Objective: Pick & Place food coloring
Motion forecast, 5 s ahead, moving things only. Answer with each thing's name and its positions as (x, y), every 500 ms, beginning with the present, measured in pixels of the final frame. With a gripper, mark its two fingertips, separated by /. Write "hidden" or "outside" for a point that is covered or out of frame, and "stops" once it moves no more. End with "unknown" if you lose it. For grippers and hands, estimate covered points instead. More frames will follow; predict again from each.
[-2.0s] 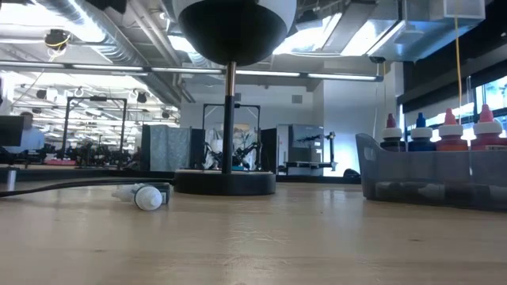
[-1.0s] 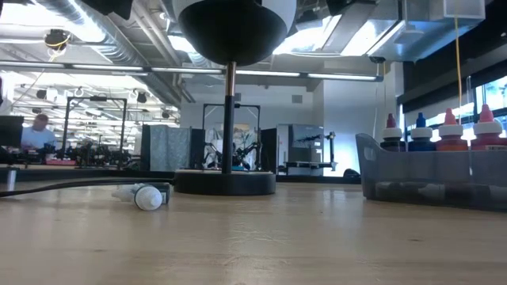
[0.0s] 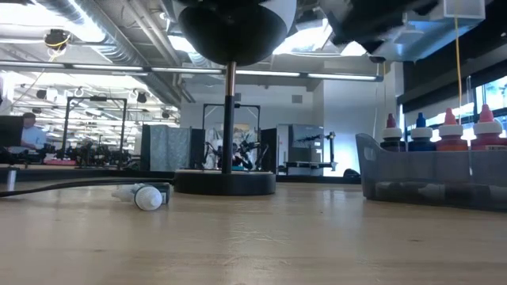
small white-capped food coloring bottle: (337, 16) (410, 100) (430, 139) hidden hidden hidden hidden hidden hidden hidden hidden
robot's left gripper: outside (204, 90)/(188, 71) (59, 160)/(39, 144) outside outside outside outside outside outside outside outside
robot's right gripper: (338, 29)/(331, 40) (419, 113)/(420, 115) (435, 152)/(436, 152) (436, 165)/(438, 165) stops

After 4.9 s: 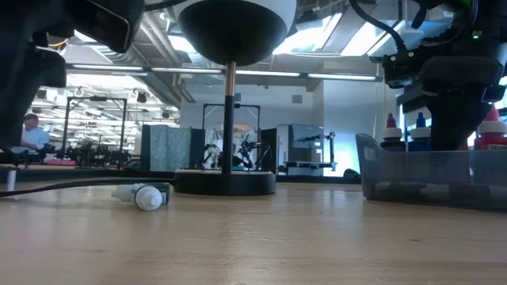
robot's right gripper: (433, 165)/(435, 165) (429, 164)/(431, 164) (429, 164)/(431, 164) (428, 163)/(430, 164) (424, 162)/(426, 162) stops

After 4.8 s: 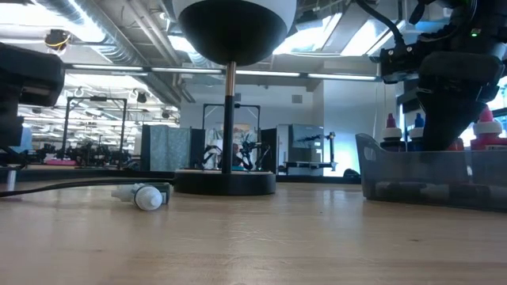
small red food coloring bottle: hidden hidden hidden hidden (111, 152) (208, 89) (306, 31) (308, 52) (299, 51) (291, 37) (292, 32)
gray plastic bin of bottles: (437, 176) (437, 176) (437, 176) (431, 176) (425, 176) stops
robot's left gripper: outside outside outside outside (86, 185)/(64, 188) (285, 54)/(283, 48) (321, 30)/(322, 32) (318, 62)/(319, 64) (315, 60)/(316, 54) (311, 49)/(313, 30) (311, 42)/(313, 20)
robot's right gripper: (423, 162)/(424, 162) (421, 161)/(422, 161) (421, 161)/(422, 161) (421, 161)/(422, 161) (401, 151)/(399, 152) (346, 54)/(335, 63) outside/(317, 5) (312, 7)/(300, 13) outside/(305, 7) outside outside/(283, 12)

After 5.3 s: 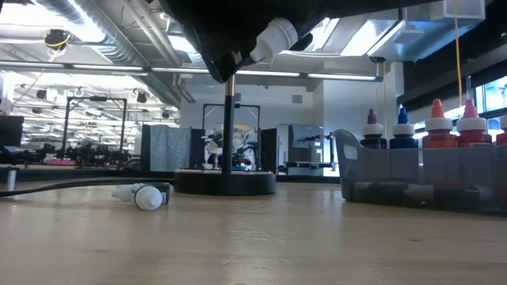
robot's left gripper: (314, 37)/(316, 14) (323, 23)/outside (323, 25)/outside (320, 29)/(322, 11) (334, 6)/outside outside outside outside outside outside outside
robot's right gripper: (325, 14)/(284, 20) (319, 11)/(291, 16) (311, 13)/(297, 15) (316, 11)/(291, 15) outside/(287, 4) outside (451, 41)/(429, 59) (372, 14)/(349, 53) outside/(320, 10) outside outside

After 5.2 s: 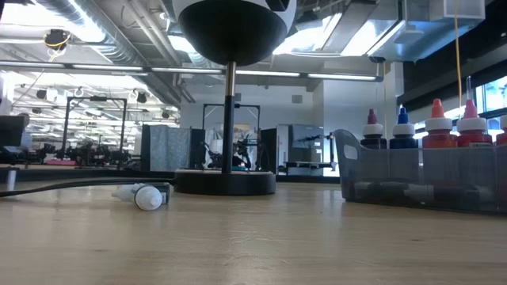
small red food coloring bottle: hidden (277, 206) hidden hidden hidden hidden hidden hidden (203, 97) hidden hidden
robot's left gripper: outside outside (329, 42)/(323, 11) (97, 191)/(22, 167) outside outside outside (27, 190)/outside (321, 23)/(320, 15) outside outside
robot's right gripper: outside outside outside outside/(328, 17) (314, 32)/(311, 47) (315, 38)/(312, 51) (323, 39)/(318, 55) (340, 49)/(330, 64) (421, 36)/(401, 42) outside outside

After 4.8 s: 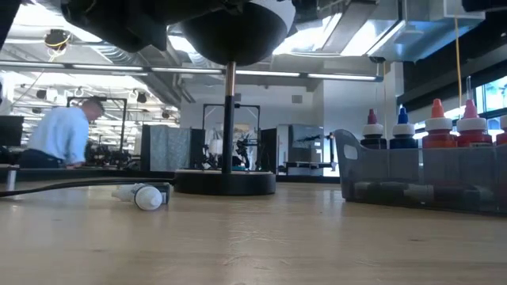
small red food coloring bottle: hidden hidden hidden hidden hidden hidden (417, 87) (413, 122) hidden hidden hidden
small green food coloring bottle: (147, 197) (147, 197) (147, 197) (147, 197) (147, 197) (147, 197) (147, 197) (134, 196) (106, 194) (106, 195) (98, 196)
robot's left gripper: outside outside outside outside outside (363, 21)/(378, 8) (246, 139)/(236, 145) (155, 195)/(121, 208) (140, 200)/(105, 213) (126, 204)/(94, 215) (117, 205)/(84, 216)
robot's right gripper: outside/(463, 5) outside outside outside outside (402, 2)/(397, 11) (410, 111)/(410, 115) (411, 149)/(413, 151) (411, 148)/(413, 150) (403, 134)/(405, 137) (372, 68)/(372, 77)

